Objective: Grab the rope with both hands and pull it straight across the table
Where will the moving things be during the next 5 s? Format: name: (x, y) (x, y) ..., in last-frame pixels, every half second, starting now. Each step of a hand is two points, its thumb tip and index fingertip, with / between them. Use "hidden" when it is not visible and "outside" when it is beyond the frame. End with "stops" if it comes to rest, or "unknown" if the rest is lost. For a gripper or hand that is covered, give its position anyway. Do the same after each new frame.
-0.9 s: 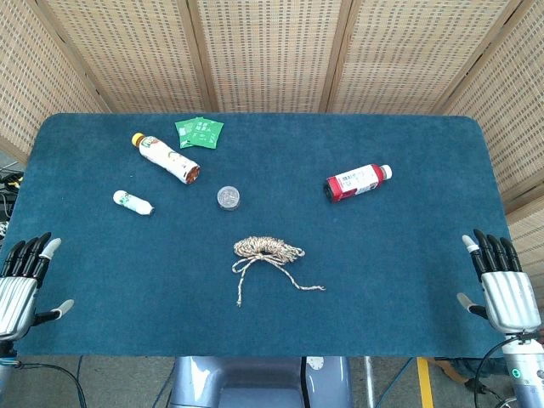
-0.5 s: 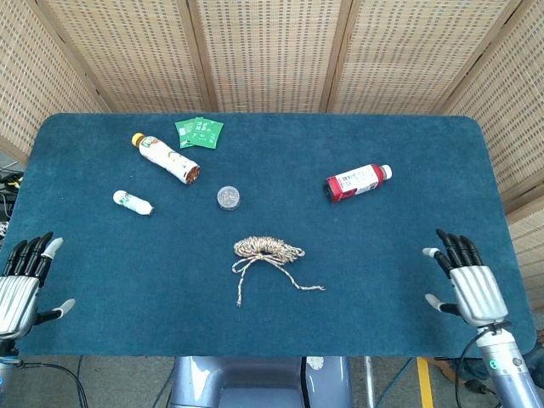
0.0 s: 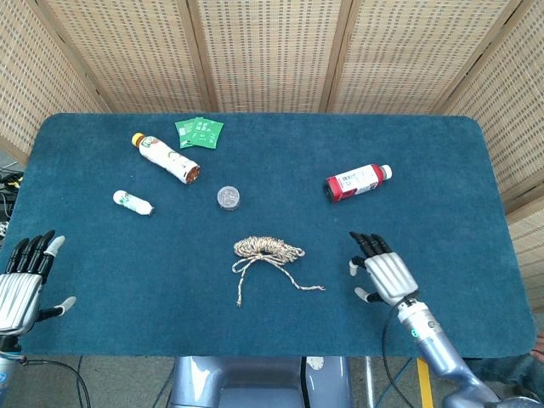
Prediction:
left five-fingered robot hand: (75, 298)/(64, 237) (77, 299)/(69, 238) (80, 299)/(71, 239) (80, 299)/(72, 238) (82, 300)/(75, 239) (125, 299)/(135, 252) (197, 293)/(210, 275) (234, 294)/(242, 288) (242, 299)/(251, 293) (247, 301)/(255, 297) (247, 301)/(255, 299)
right five-fingered robot hand: (356, 290)/(353, 274) (330, 290)/(326, 279) (322, 292)/(320, 283) (322, 291)/(319, 284) (319, 290)/(318, 285) stops

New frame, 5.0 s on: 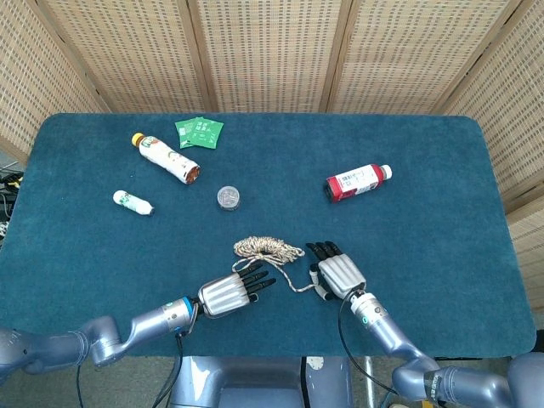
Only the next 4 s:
coiled beige rope: (269, 256) (269, 256) (269, 256) (269, 256) (269, 256) (262, 252) (269, 241) (258, 241) (248, 233)
left five-fingered robot hand: (247, 301)/(255, 299) (249, 301)/(255, 299) (249, 302)/(254, 301) (249, 302)/(253, 301) (247, 298)/(252, 297) (204, 251)/(208, 247) (159, 223)/(162, 218) (130, 225)/(132, 219) (119, 252)/(125, 194)
right five-fingered robot hand: (317, 288)/(316, 284) (317, 287)/(316, 283) (317, 287)/(316, 283) (317, 287)/(316, 283) (317, 286)/(316, 282) (321, 274)/(320, 269) (388, 248)/(388, 244) (415, 251)/(416, 247) (408, 255)/(412, 199)

